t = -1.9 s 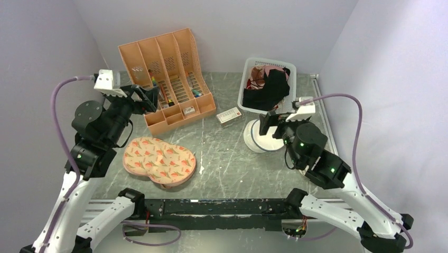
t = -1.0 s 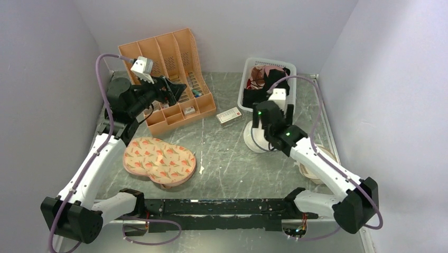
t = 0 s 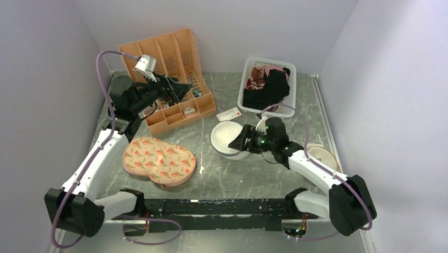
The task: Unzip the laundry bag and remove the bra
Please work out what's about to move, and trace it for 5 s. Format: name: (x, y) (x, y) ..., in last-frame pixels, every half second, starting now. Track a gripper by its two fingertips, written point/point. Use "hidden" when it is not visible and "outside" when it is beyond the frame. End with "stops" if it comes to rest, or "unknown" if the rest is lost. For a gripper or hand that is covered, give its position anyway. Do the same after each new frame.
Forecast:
robot's left gripper: (177, 80)/(191, 86) (192, 89)/(205, 95) (212, 104)/(225, 112) (238, 135)/(249, 151) (234, 144)/(243, 162) (232, 146)/(237, 155) (231, 142)/(231, 142) stops
robot's right gripper: (229, 145)/(240, 147) (225, 143)/(239, 144) (245, 133)/(263, 133) (278, 123)/(297, 126) (283, 125)/(302, 129) (279, 127)/(298, 131) (258, 139)/(272, 140) (238, 142)/(243, 139) (239, 140)/(245, 136) (238, 140)/(245, 137) (237, 138)/(240, 136)

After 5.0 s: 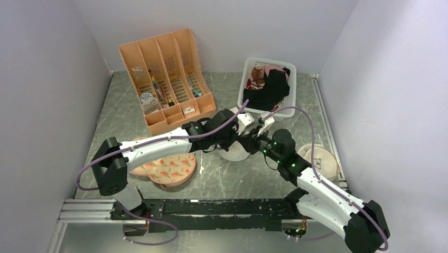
white mesh laundry bag: (232, 142) (232, 142) (233, 142) (234, 143) (231, 146) (230, 147) (232, 147) (234, 147) (233, 150) (233, 153) (232, 155)
robot's left gripper: (234, 141)/(234, 142) (234, 142)/(234, 142) (234, 141)/(234, 141) (233, 140)/(235, 143) (234, 137)/(240, 145) (236, 142)/(236, 142) (235, 139)/(235, 139) (228, 132)/(234, 139) (228, 134)/(233, 140) (232, 140)/(232, 140) (230, 135)/(233, 139)
robot's right gripper: (237, 138)/(239, 137) (237, 139)/(239, 138) (243, 136)/(243, 136) (252, 133)/(252, 132) (242, 139)/(242, 139) (240, 141)/(241, 140) (250, 133)/(251, 133) (248, 132)/(248, 131) (239, 139)/(240, 139) (244, 135)/(245, 135) (248, 133)/(248, 133)

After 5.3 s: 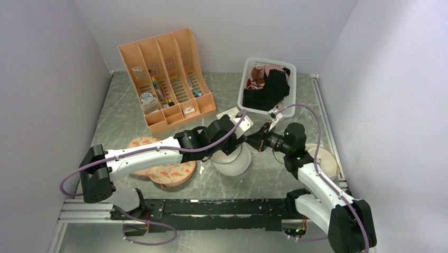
white mesh laundry bag: (231, 156) (231, 157) (231, 159) (230, 160) (229, 161) (227, 158) (226, 154) (222, 152) (218, 152) (221, 154) (222, 155)
robot's left gripper: (226, 129)/(236, 142) (231, 139)/(231, 139) (228, 139)/(228, 139) (220, 126)/(233, 140) (227, 135)/(230, 139) (229, 137)/(229, 137) (229, 137)/(229, 137) (227, 143)/(227, 143) (224, 147)/(224, 147) stops
robot's right gripper: (242, 138)/(243, 138) (240, 140)/(241, 140) (238, 135)/(239, 135) (240, 134)/(240, 134) (239, 138)/(239, 138) (236, 135)/(236, 135) (237, 130)/(237, 129) (232, 147)/(233, 146) (242, 139)/(244, 138) (241, 137)/(242, 135) (235, 141)/(234, 138)

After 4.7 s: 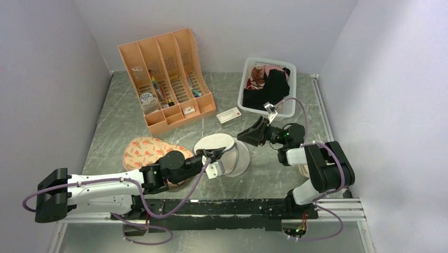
robot's right gripper: (238, 137)/(237, 135) (234, 143)/(234, 140) (233, 146)/(233, 142) (233, 145)/(233, 143) (233, 147)/(233, 144) (234, 148)/(234, 145) (234, 147)/(234, 146) (235, 148)/(235, 146) (235, 147)/(235, 146) (235, 147)/(235, 146) (233, 140)/(233, 140)

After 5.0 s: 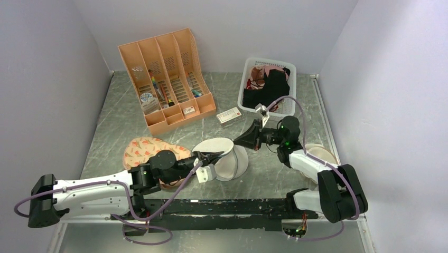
white mesh laundry bag: (221, 159) (220, 157) (224, 154) (223, 146) (219, 145) (220, 148) stops
white bra: hidden (227, 163) (227, 160) (225, 148) (221, 147) (225, 151) stops
robot's left gripper: (225, 154)/(225, 154) (225, 155)/(225, 155) (224, 138)/(224, 138) (220, 121)/(220, 121) (217, 118)/(217, 118) (216, 124)/(216, 124) (205, 125)/(205, 125) (172, 133)/(184, 127) (168, 136)/(183, 129) (200, 158)/(217, 157) (200, 153)/(218, 150)
robot's right gripper: (233, 141)/(233, 141) (229, 135)/(229, 135) (230, 132)/(232, 130) (240, 141)/(252, 139) (234, 150)/(250, 149) (240, 148)/(248, 148) (253, 146)/(253, 146) (252, 146)/(252, 146) (250, 149)/(251, 149) (247, 152)/(247, 151) (243, 152)/(244, 152)

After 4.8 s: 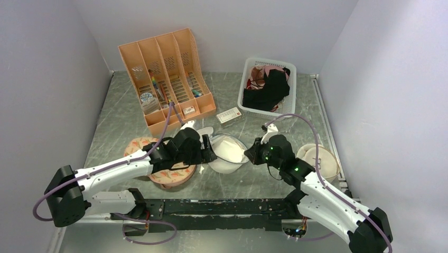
white bra: (227, 152) (226, 151) (225, 151) (226, 151) (227, 151) (227, 152) (227, 152) (227, 153) (224, 154) (223, 152) (232, 142)
robot's left gripper: (200, 159)/(216, 157) (207, 146)/(217, 145) (196, 153)/(212, 149) (207, 153)/(208, 153) (210, 154)/(210, 154) (210, 153)/(210, 153) (211, 155)/(211, 155) (211, 156)/(211, 156) stops
robot's right gripper: (245, 152)/(246, 152) (240, 152)/(242, 152) (241, 151)/(242, 151) (242, 153)/(245, 153) (240, 140)/(250, 137) (224, 150)/(236, 144) (226, 147)/(240, 141) (223, 148)/(231, 146) (224, 150)/(227, 149) (223, 143)/(224, 143) (230, 129)/(231, 129)

